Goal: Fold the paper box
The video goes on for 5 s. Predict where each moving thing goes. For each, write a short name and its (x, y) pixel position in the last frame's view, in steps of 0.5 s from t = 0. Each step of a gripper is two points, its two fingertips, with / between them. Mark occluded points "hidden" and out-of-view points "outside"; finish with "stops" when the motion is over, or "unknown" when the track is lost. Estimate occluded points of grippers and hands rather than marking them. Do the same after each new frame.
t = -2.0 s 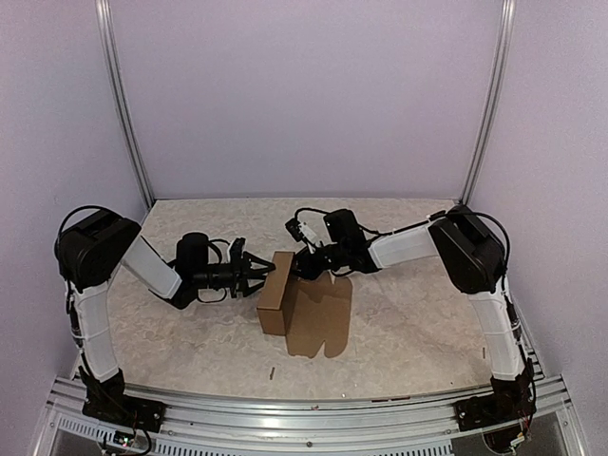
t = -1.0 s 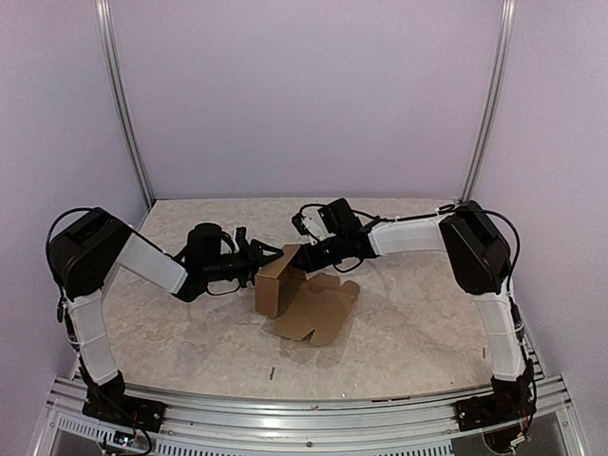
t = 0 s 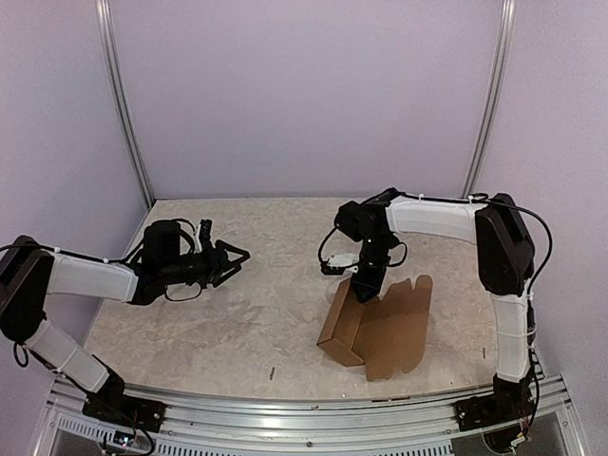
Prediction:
brown cardboard box: (377, 328) (372, 328) (368, 328) (368, 327) (368, 327) (366, 333) (369, 333) (369, 334) (369, 336) (367, 338) (364, 341)
robot's left gripper: (240, 266)/(248, 254) (244, 274)/(253, 263) (272, 266)/(315, 268) (299, 301)/(339, 303) (295, 309)/(325, 305) (281, 315)/(308, 312) (286, 305)/(313, 302) (310, 300)/(335, 296) (309, 297)/(328, 290) (307, 305)/(324, 298) (304, 309)/(320, 301)
robot's right gripper: (362, 301)/(365, 293) (355, 301)/(364, 273) (409, 213)/(434, 186) (384, 260)/(395, 227) (376, 281)/(375, 254) (326, 287)/(320, 261) (348, 279)/(343, 252) (352, 306)/(348, 284) (335, 311)/(330, 295) (325, 303)/(324, 298) (317, 308)/(316, 303)

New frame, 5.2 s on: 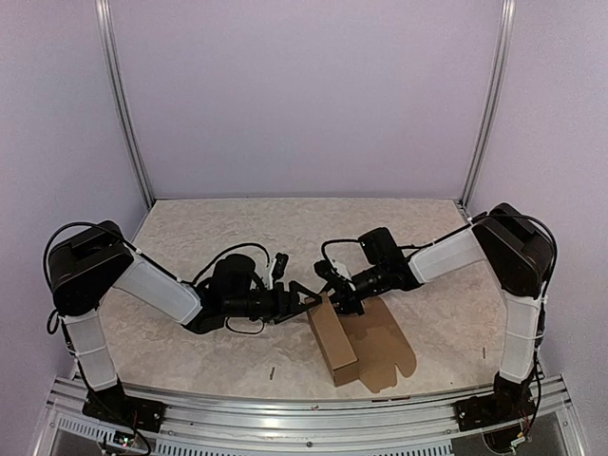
brown cardboard box: (362, 342) (353, 343) (392, 320) (404, 333) (399, 337) (399, 337) (400, 337) stops
robot's left gripper: (305, 307)/(320, 299) (292, 305)/(308, 298) (269, 287)/(289, 282) (270, 297)/(291, 293) (270, 299)/(291, 295) (273, 302)/(293, 298) (272, 304)/(292, 300) (275, 312)/(296, 308) (283, 318)/(303, 314) (314, 272)/(337, 282) (369, 275)/(379, 290)
robot's right gripper: (315, 311)/(313, 304) (315, 302)/(315, 301) (358, 283)/(358, 282) (383, 316)/(383, 312) (386, 321)/(386, 317) (375, 321)/(376, 315) (377, 319)/(377, 316) (382, 317)/(382, 315) (368, 309)/(368, 293) (374, 239)/(385, 199) (426, 206)/(449, 172)

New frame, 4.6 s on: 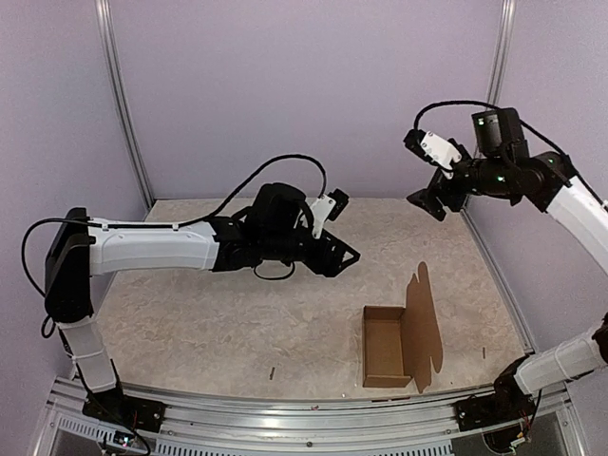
brown cardboard box: (404, 335) (404, 335) (404, 332) (402, 316) (368, 290) (342, 282) (341, 287) (340, 287) (338, 289) (333, 289) (332, 282)
robot's left gripper: (336, 245)/(358, 259) (372, 288)/(381, 304) (384, 301)/(389, 311) (381, 308)/(382, 311) (311, 280)/(314, 281) (286, 295)/(308, 301) (225, 256)/(270, 265) (184, 225)/(225, 221) (234, 211)/(257, 225) (278, 226)/(288, 245) (288, 243)/(290, 246)
robot's right gripper: (406, 200)/(426, 163) (429, 215)/(453, 182) (434, 216)/(460, 186) (440, 213)/(467, 184) (412, 213)/(430, 183) (354, 251)/(360, 225) (353, 251)/(358, 218) (347, 252)/(348, 243) (349, 256)/(349, 255) (346, 256)/(346, 255) (346, 245)/(346, 245)

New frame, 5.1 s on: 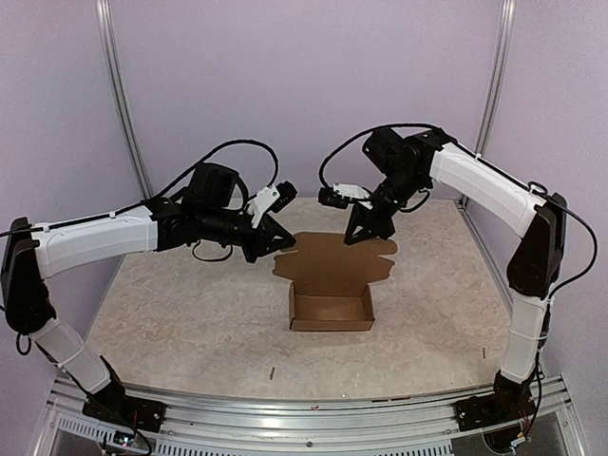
brown cardboard box: (333, 279) (332, 271) (333, 276) (331, 276) (329, 277) (326, 277) (324, 274) (324, 280) (326, 288) (328, 291) (324, 293)
robot's left gripper: (293, 241)/(294, 243) (298, 228)/(301, 229) (246, 186)/(260, 196) (272, 229)/(280, 242) (275, 226)/(282, 238) (274, 218)/(282, 229) (281, 224)/(287, 235) (292, 231)/(296, 242) (300, 241)/(301, 246) (305, 247)/(305, 251) (308, 250)/(308, 253)

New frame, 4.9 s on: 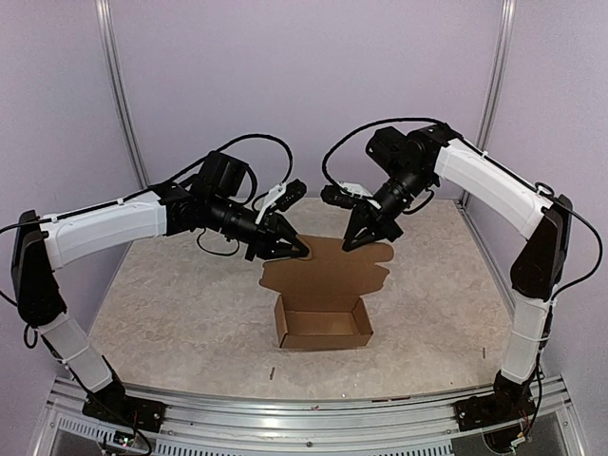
brown cardboard box: (324, 292) (321, 300) (310, 297) (313, 288) (313, 280) (321, 265) (309, 274) (307, 281) (307, 280) (309, 285) (317, 292)
robot's left gripper: (308, 250)/(308, 253) (303, 257)/(303, 258) (287, 256)/(287, 257) (288, 247)/(288, 248) (290, 242)/(290, 242) (307, 231)/(308, 232) (281, 234)/(282, 235) (282, 241)/(282, 242) (283, 239)/(283, 240) (285, 242)/(285, 243) (295, 252)/(295, 253)
robot's right gripper: (344, 248)/(344, 248) (354, 231)/(351, 224) (380, 234)/(378, 224) (369, 242)/(367, 233) (361, 234)/(361, 233) (360, 220)/(361, 219) (395, 209)/(400, 203) (371, 230)/(374, 220) (362, 243)/(362, 231) (367, 254)/(364, 240) (363, 252)/(360, 244)

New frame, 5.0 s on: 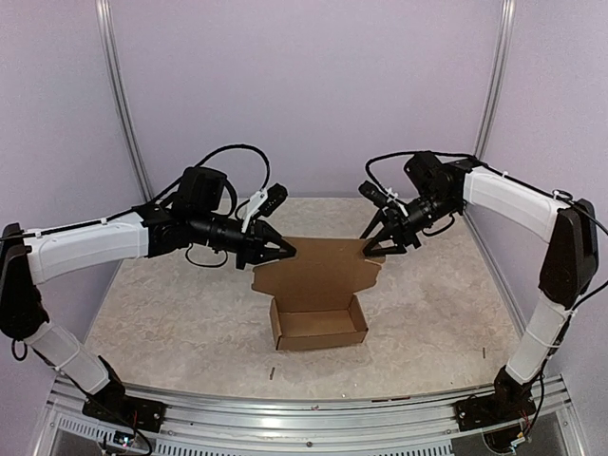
robot's right gripper: (364, 253)/(360, 243) (368, 241)/(362, 230) (385, 245)/(384, 234) (376, 256)/(372, 241) (376, 265)/(369, 250) (376, 245)/(371, 232) (380, 248)/(377, 236) (377, 260)/(371, 245) (380, 263)/(372, 249) (370, 259)/(364, 249) (358, 257)/(358, 257)

